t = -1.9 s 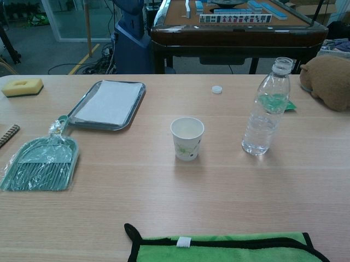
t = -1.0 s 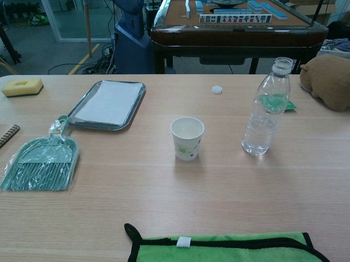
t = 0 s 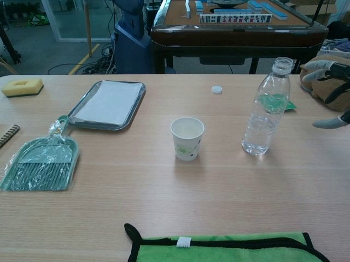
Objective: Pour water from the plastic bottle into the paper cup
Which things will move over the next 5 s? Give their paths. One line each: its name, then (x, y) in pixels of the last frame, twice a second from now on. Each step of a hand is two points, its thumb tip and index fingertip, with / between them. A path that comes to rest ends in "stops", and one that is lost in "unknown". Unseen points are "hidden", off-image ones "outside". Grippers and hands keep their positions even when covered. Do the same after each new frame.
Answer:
clear plastic water bottle: (267, 108) (267, 108) (267, 108) (266, 109) (261, 110) (258, 111) (257, 111) (256, 111) (259, 107) (261, 101) (258, 98)
five-fingered robot hand: (313, 124)/(301, 67) (292, 131)/(282, 80) (277, 132)/(268, 86) (266, 138)/(256, 94) (258, 141)/(248, 97) (252, 145)/(244, 100) (250, 147)/(244, 108) (248, 148)/(244, 111) (249, 144)/(246, 107) (254, 138)/(247, 103) (261, 134)/(248, 101)

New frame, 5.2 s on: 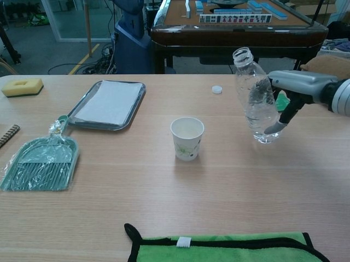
clear plastic water bottle: (256, 97) (253, 99) (251, 104) (251, 103) (254, 104) (254, 107) (251, 109) (252, 108) (257, 106) (255, 102) (252, 103)
five-fingered robot hand: (264, 132)/(249, 101) (266, 130)/(246, 100) (267, 134)/(245, 104) (271, 130)/(247, 102) (277, 129)/(250, 102) (279, 129)/(251, 102) (278, 129)/(250, 103) (281, 125)/(252, 100) (287, 121)/(257, 99) (285, 116)/(256, 96) (282, 116)/(253, 95)

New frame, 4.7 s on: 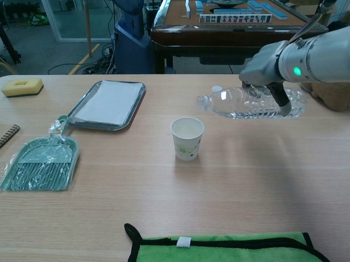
clear plastic water bottle: (253, 102) (252, 103) (252, 100) (252, 100) (251, 100) (246, 106) (239, 109) (245, 102) (258, 98) (264, 99) (266, 107)
five-fingered robot hand: (282, 116)/(254, 95) (282, 116)/(253, 96) (283, 113)/(254, 94) (283, 111)/(253, 93) (282, 111)/(252, 93) (276, 122)/(248, 101) (263, 132)/(238, 105) (259, 133)/(241, 103) (260, 134)/(251, 102) (257, 136)/(253, 103) (255, 142)/(253, 111)

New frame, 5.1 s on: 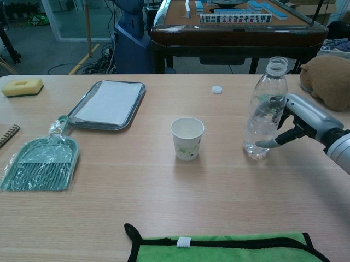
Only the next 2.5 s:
clear plastic water bottle: (266, 109) (271, 112) (274, 112) stops
five-fingered robot hand: (255, 144)/(254, 113) (260, 148)/(258, 118) (272, 143)/(267, 103) (293, 137)/(283, 86) (336, 134)/(325, 83) outside

